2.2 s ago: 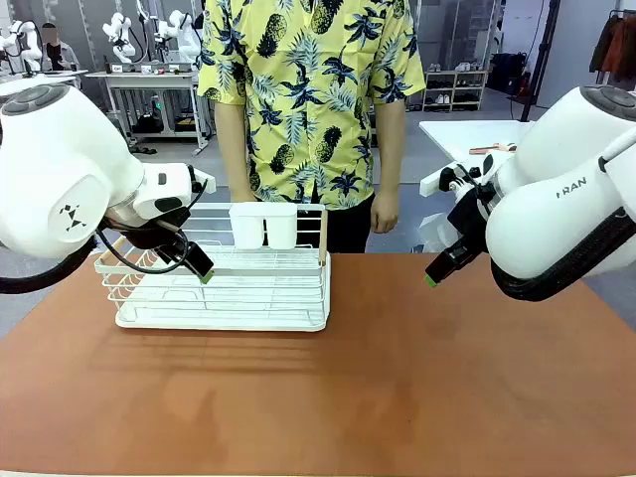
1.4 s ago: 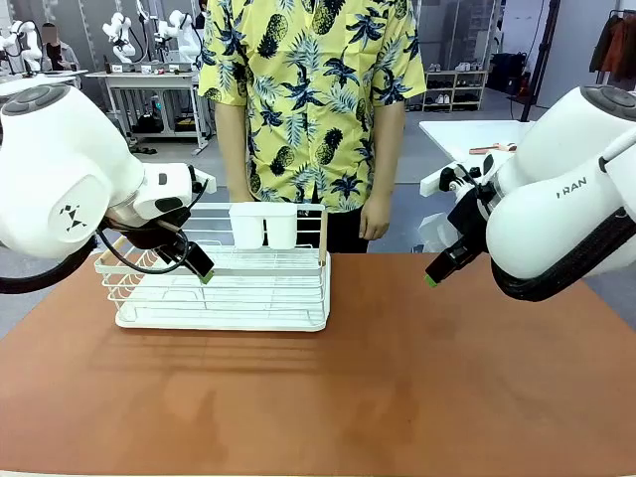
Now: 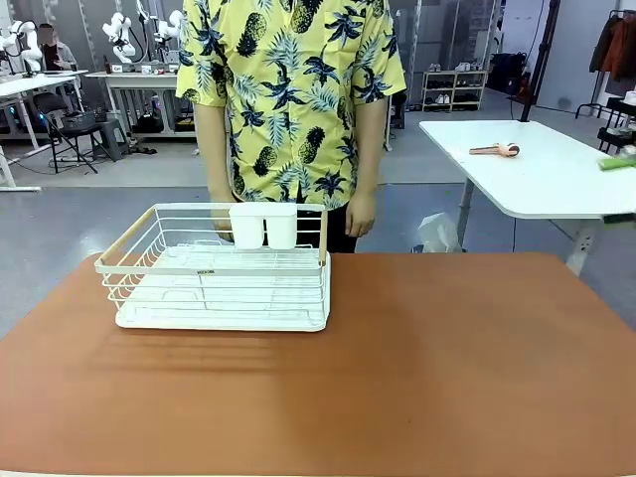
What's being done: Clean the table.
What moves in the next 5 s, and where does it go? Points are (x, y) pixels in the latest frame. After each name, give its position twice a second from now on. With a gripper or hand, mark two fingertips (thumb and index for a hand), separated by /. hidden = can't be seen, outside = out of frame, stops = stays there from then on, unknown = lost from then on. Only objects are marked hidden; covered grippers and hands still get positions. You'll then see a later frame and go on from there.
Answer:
pink lint roller: (495, 149) (495, 149) (495, 149) (495, 149) (495, 149) (500, 148) (508, 146) (525, 139) (379, 113) (343, 133) (390, 165)
hand on the left: (234, 232)/(230, 241) (233, 233)/(230, 243) (250, 234)/(246, 244) (294, 234)/(288, 244) (337, 234)/(329, 245) (354, 232)/(345, 242) (352, 227)/(344, 238) (354, 208)/(348, 217) (318, 120)/(328, 139) (323, 126)/(333, 138) (310, 161)/(314, 171)
hand on the right: (348, 231)/(353, 237) (347, 232)/(352, 239) (361, 220)/(367, 226) (399, 187)/(407, 192) (437, 155)/(448, 158) (466, 143)/(474, 147) (490, 144)/(491, 153) (498, 135)/(495, 147) (393, 104)/(391, 116) (361, 128)/(356, 142) (402, 161)/(403, 174)
robot's right gripper: (592, 214)/(590, 163) (626, 261)/(629, 208) stops

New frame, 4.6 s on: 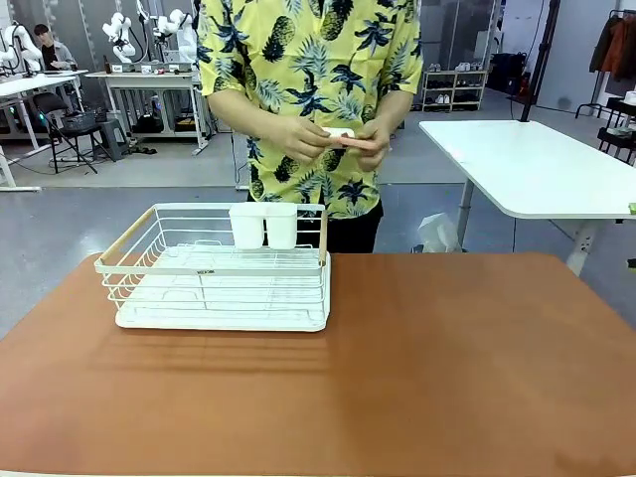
pink lint roller: (344, 139) (401, 172) (458, 204) (494, 222) (496, 217) (497, 214) (497, 213) (499, 213) stops
hand on the left: (327, 132)/(336, 142) (305, 168)/(308, 179) (283, 205)/(280, 215) (267, 227)/(260, 237) (257, 227)/(250, 237) (250, 227)/(243, 237) (248, 227)/(241, 237) (249, 227)/(242, 238) (250, 229)/(243, 239) (246, 231)/(239, 241) (242, 233)/(236, 243)
hand on the right: (360, 136)/(354, 150) (412, 167)/(415, 179) (465, 199)/(476, 209) (497, 215)/(513, 225) (497, 210)/(512, 220) (497, 206)/(512, 217) (498, 204)/(512, 215) (499, 204)/(512, 215) (492, 206)/(505, 218) (456, 219)/(465, 229) (419, 231)/(426, 240)
robot's right gripper: (628, 263)/(631, 210) (628, 263)/(631, 210) (628, 263)/(631, 210) (628, 263)/(631, 210) (614, 232)/(608, 175) (547, 222)/(531, 167) (535, 230)/(517, 178) (527, 221)/(516, 190) (522, 207)/(521, 204) (524, 212)/(520, 200) (524, 212)/(520, 200)

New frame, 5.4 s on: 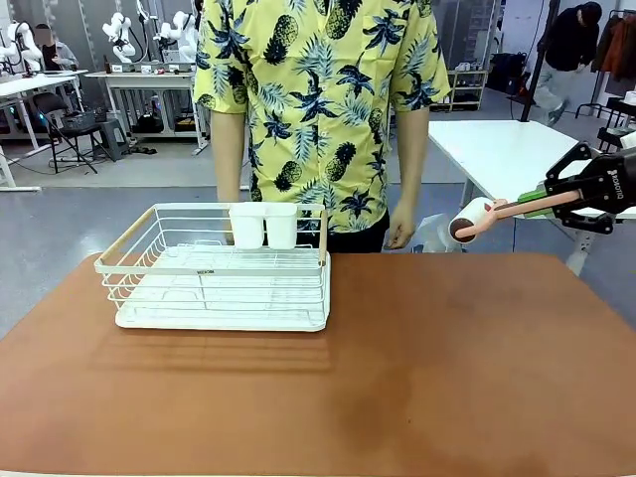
pink lint roller: (503, 213) (503, 213) (503, 213) (503, 213) (503, 213) (503, 213) (434, 216) (370, 233) (353, 245) (345, 246) (327, 250)
white wire dish rack: (221, 270) (221, 270) (237, 251) (266, 200) (303, 195) (298, 186) (294, 177) (310, 170) (312, 170) (307, 174) (307, 179)
hand on the left: (238, 235)/(234, 244) (140, 231)/(130, 247) (167, 211)/(156, 236) (206, 163)/(185, 191) (235, 169)/(219, 193) (228, 171)/(217, 194) (227, 162)/(217, 186) (245, 156)/(235, 179) (249, 159)/(238, 180) (245, 166)/(236, 186) (246, 169)/(237, 191)
hand on the right: (390, 241)/(395, 248) (336, 242)/(349, 270) (337, 235)/(348, 266) (374, 191)/(379, 228) (394, 192)/(399, 220) (375, 175)/(381, 197) (367, 163)/(370, 185) (383, 160)/(385, 182) (386, 159)/(388, 181) (382, 162)/(384, 184) (382, 167)/(385, 189)
robot's right gripper: (524, 212)/(520, 200) (524, 212)/(520, 200) (524, 212)/(520, 200) (524, 212)/(520, 200) (524, 212)/(520, 200) (524, 212)/(520, 200) (471, 201)/(465, 191) (379, 225)/(373, 218) (368, 235)/(361, 229) (370, 235)/(363, 229) (338, 243)/(332, 237)

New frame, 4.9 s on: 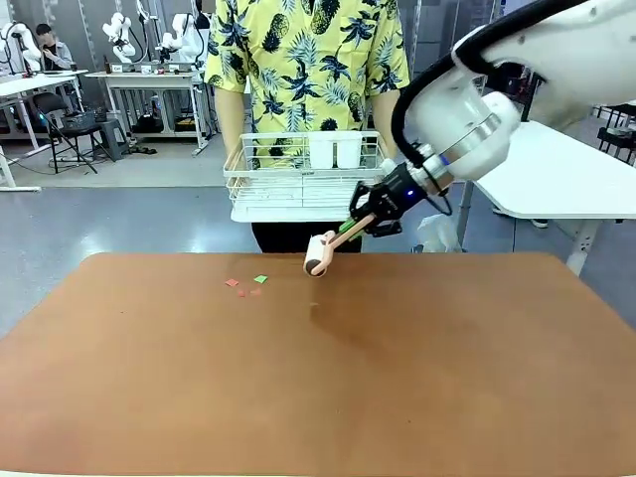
pink lint roller: (331, 247) (310, 261) (308, 272) (276, 275) (235, 276) (215, 275) (247, 260) (322, 244) (390, 257) (458, 270) (472, 272)
red paper scrap: (232, 283) (232, 283) (232, 283) (223, 277) (211, 270) (203, 268) (232, 254) (302, 243) (369, 258) (437, 273) (450, 276)
small red paper scrap: (240, 294) (240, 294) (240, 294) (227, 288) (210, 280) (199, 277) (231, 264) (306, 252) (377, 267) (447, 282) (461, 285)
hand on the right: (382, 167)/(385, 189) (382, 167)/(385, 189) (383, 169)/(387, 190) (384, 170)/(389, 190) (385, 171)/(390, 191) (386, 171)/(391, 190) (386, 171)/(392, 190) (387, 171)/(392, 191) (387, 171)/(392, 191) (388, 172)/(392, 192) (392, 173)/(396, 195)
robot's right gripper: (348, 239)/(342, 232) (323, 254)/(318, 248) (325, 266)/(320, 260) (313, 266)/(307, 260) (258, 270)/(252, 263) (229, 270)/(222, 264) (249, 246)/(242, 240) (360, 232)/(350, 227) (475, 244)/(463, 243) (484, 249)/(471, 248) (484, 249)/(471, 248)

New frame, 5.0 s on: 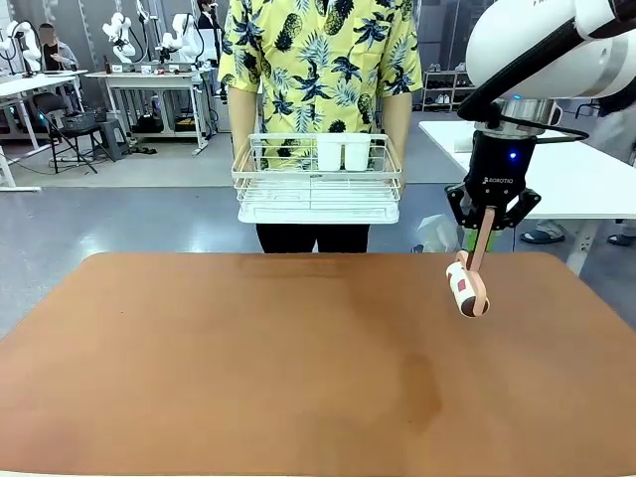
pink lint roller: (472, 272) (472, 272) (472, 272) (472, 272) (472, 272) (472, 272) (475, 265) (481, 253) (485, 260) (484, 273) (481, 279)
white wire dish rack: (318, 181) (317, 190) (303, 238) (310, 273) stops
green paper scrap: hidden hidden hidden hidden hidden hidden hidden (484, 268) (484, 273) (481, 284) (479, 287)
red paper scrap: (450, 276) (450, 276) (450, 276) (450, 276) (450, 276) (450, 276) (468, 270) (498, 261) (502, 268) (500, 281) (499, 287)
hand on the left: (254, 168)/(244, 191) (255, 174)/(244, 197) (227, 214)/(217, 236) (212, 241)/(200, 266) (206, 229)/(201, 237) (257, 229)/(251, 240) (254, 231)/(248, 243) (241, 232)/(235, 244) (248, 236)/(242, 248) (251, 236)/(246, 247) (253, 236)/(247, 247)
hand on the right: (392, 173)/(396, 195) (396, 179)/(399, 203) (399, 214)/(402, 238) (414, 240)/(423, 265) (414, 233)/(417, 242) (406, 232)/(409, 241) (392, 232)/(394, 242) (373, 232)/(376, 244) stops
robot's right gripper: (484, 249)/(471, 248) (484, 249)/(471, 248) (484, 249)/(471, 248) (484, 249)/(471, 248) (484, 249)/(471, 248) (484, 249)/(471, 248) (486, 244)/(473, 242) (496, 236)/(488, 231) (496, 247)/(493, 239) (493, 264)/(490, 256) (493, 276)/(489, 254)

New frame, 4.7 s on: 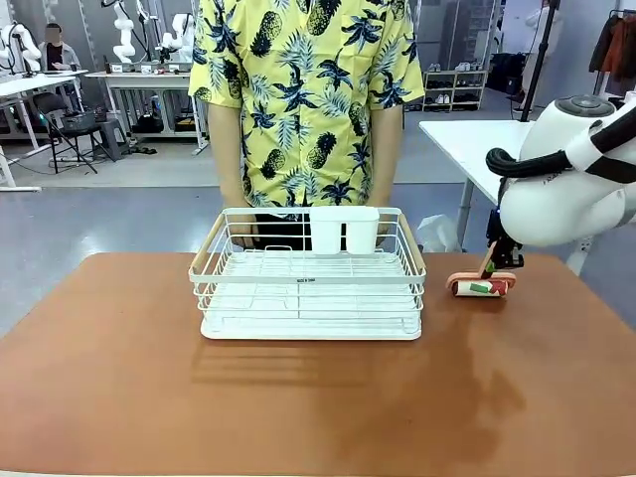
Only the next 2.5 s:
pink lint roller: (482, 278) (481, 280) (482, 289) (482, 295) stops
hand on the left: (255, 236)/(249, 247) (252, 236)/(246, 247) (251, 236)/(245, 247) (250, 236)/(245, 247) (242, 238)/(237, 249) (232, 237)/(226, 249)
hand on the right: (374, 233)/(378, 244) (374, 233)/(378, 244) (374, 233)/(377, 244) (371, 233)/(375, 244) (363, 233)/(367, 244) (355, 233)/(359, 244)
robot's right gripper: (491, 268)/(489, 261) (496, 286)/(488, 253) (507, 297)/(495, 261) (511, 292)/(499, 256) stops

